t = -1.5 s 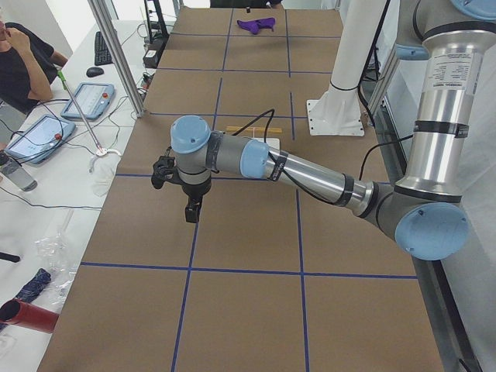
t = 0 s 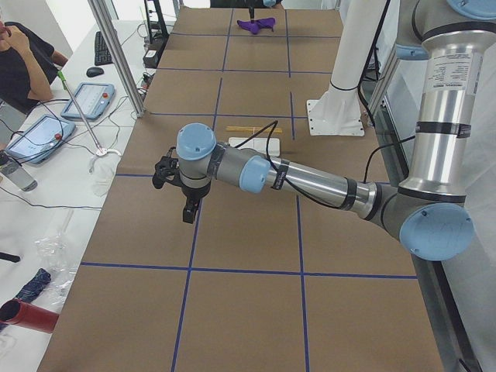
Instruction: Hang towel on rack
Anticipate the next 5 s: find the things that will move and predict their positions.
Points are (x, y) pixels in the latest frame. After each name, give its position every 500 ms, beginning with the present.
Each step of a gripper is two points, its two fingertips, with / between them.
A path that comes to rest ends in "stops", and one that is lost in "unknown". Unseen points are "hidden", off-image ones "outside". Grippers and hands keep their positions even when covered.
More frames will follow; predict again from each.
left gripper: (188, 223)/(191, 219) (188, 223)/(191, 219) (188, 223)/(191, 219) (187, 222)/(190, 217) (187, 220)/(190, 215) (186, 218)/(190, 213) (186, 218)/(190, 213) (186, 217)/(190, 213) (186, 217)/(190, 212) (186, 215)/(190, 210) (186, 212)/(189, 208)

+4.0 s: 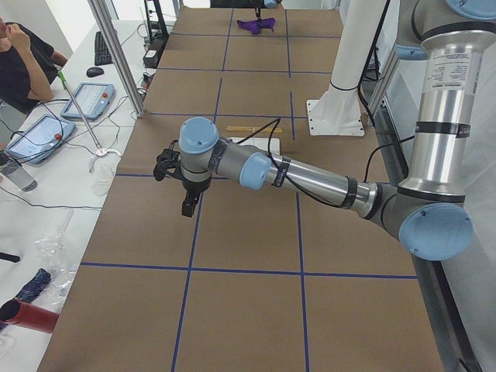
purple towel: (256, 26) (255, 23) (254, 20) (246, 24) (236, 29) (240, 48) (243, 58) (245, 64) stops
left gripper: (186, 217)/(190, 212) (186, 215)/(190, 210) (186, 212)/(189, 208) (185, 197)/(187, 193) (183, 178)/(185, 175) (204, 139)/(206, 136) (222, 106)/(224, 103) (236, 79)/(238, 77) (241, 73)/(243, 71) (244, 69)/(246, 67) (245, 69)/(246, 67)
right gripper: (258, 21)/(260, 21) outside outside outside outside (240, 19)/(242, 19) (242, 23)/(244, 23) (244, 29)/(246, 29) stops

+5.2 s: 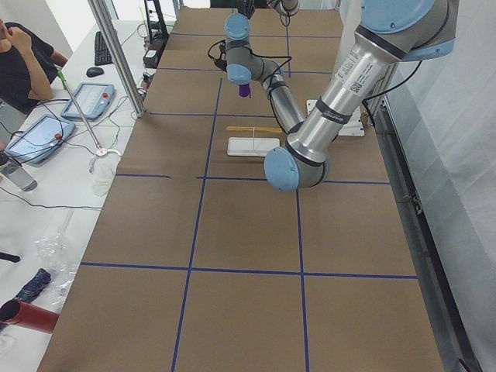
purple towel: (244, 62) (244, 63) (240, 81) (239, 97) (244, 103) (250, 108) (253, 111) hidden hidden hidden (248, 140)
left gripper: (245, 68)/(246, 67) (245, 67)/(246, 66) (243, 68)/(245, 68) (243, 74)/(244, 73) (246, 91)/(248, 90) (249, 108)/(251, 106) (251, 124)/(252, 122) (250, 139)/(252, 138) (246, 151)/(248, 149) (243, 163)/(244, 161) (234, 189)/(236, 186)
right gripper: (245, 26)/(246, 26) (246, 26)/(247, 26) (247, 29)/(249, 29) (247, 31)/(250, 31) (240, 33)/(243, 33) (234, 35)/(237, 35) (230, 36)/(234, 36) (229, 37)/(232, 37) (229, 36)/(232, 36) (229, 36)/(232, 36) (231, 28)/(233, 28)

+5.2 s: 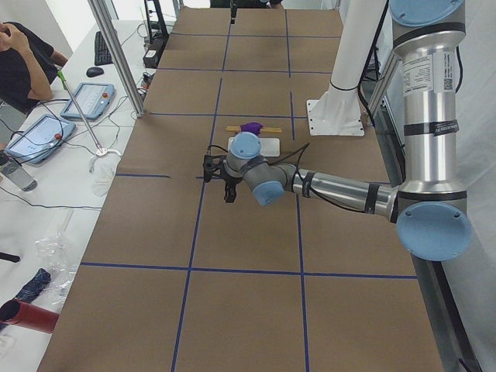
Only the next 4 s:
left gripper: (229, 202)/(232, 199) (214, 231)/(218, 227) (206, 250)/(210, 246) (208, 251)/(213, 248) (205, 251)/(210, 247) (200, 250)/(206, 247) (198, 252)/(204, 249) (196, 254)/(203, 251) (195, 255)/(202, 252)

